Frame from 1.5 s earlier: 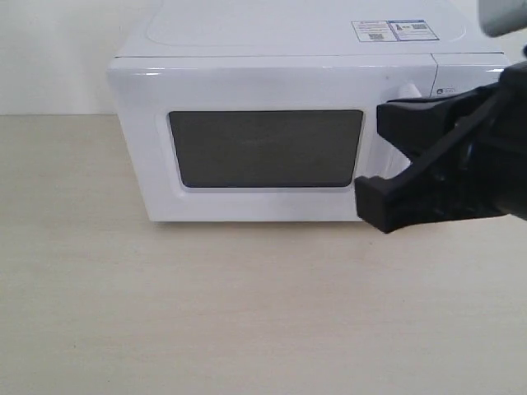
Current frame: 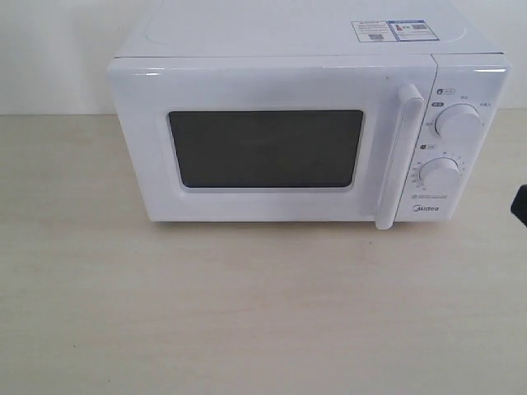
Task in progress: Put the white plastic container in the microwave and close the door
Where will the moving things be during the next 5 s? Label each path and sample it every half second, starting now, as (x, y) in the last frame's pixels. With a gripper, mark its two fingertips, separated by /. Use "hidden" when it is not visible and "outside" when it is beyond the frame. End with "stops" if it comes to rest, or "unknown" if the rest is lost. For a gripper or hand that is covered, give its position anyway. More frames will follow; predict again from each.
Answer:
robot's right gripper: (522, 192)/(523, 192) outside outside outside outside outside stops

